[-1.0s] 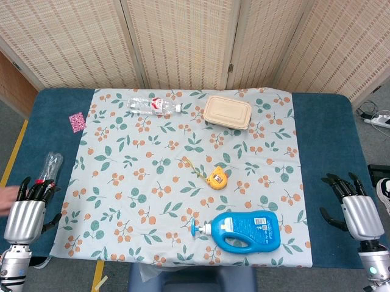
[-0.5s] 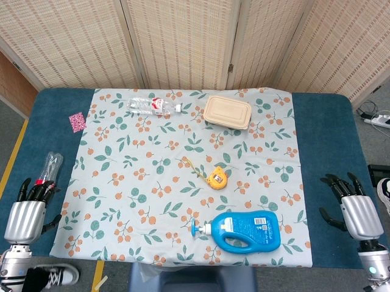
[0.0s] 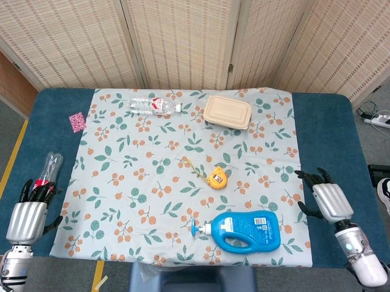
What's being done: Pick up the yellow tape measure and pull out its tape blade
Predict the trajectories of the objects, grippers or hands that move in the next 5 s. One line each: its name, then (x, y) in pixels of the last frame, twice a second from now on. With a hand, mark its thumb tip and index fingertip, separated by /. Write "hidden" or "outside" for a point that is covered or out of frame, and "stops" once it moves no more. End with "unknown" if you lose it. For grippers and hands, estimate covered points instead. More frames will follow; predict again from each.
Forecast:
yellow tape measure: (217, 179) (217, 179) (217, 179) (212, 180) (207, 183) (208, 183) (208, 182) (214, 178) stops
right robot hand: (299, 203)/(295, 172) (252, 184)/(246, 170) (236, 180)/(231, 169) (213, 182)/(208, 170) (200, 188)/(196, 175) (203, 194)/(202, 164) (205, 191)/(205, 161) (216, 189)/(215, 159) (214, 189)/(210, 160) (218, 187)/(210, 165) (218, 186)/(209, 166)

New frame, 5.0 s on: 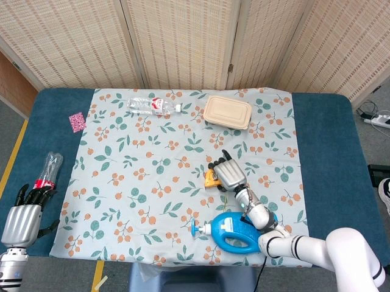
yellow tape measure: (214, 178) (204, 172) (187, 169) (177, 169) (172, 171) (172, 173) (172, 173) (173, 172) (174, 170) (188, 167) (220, 166)
left robot hand: (58, 220)/(57, 192) (90, 196)/(90, 166) (133, 186)/(136, 151) (159, 187)/(166, 152) (170, 183)/(177, 148) (168, 180)/(174, 147) (165, 178)/(171, 151) (163, 173)/(167, 162) (159, 170)/(161, 167) (141, 162)/(142, 158) (111, 149)/(112, 145)
right robot hand: (218, 186)/(209, 166) (205, 182)/(200, 160) (187, 180)/(184, 157) (176, 180)/(175, 156) (172, 183)/(170, 159) (171, 184)/(169, 160) (171, 185)/(170, 161) (172, 184)/(170, 160) (173, 181)/(172, 158) (188, 178)/(186, 155) (220, 177)/(219, 154)

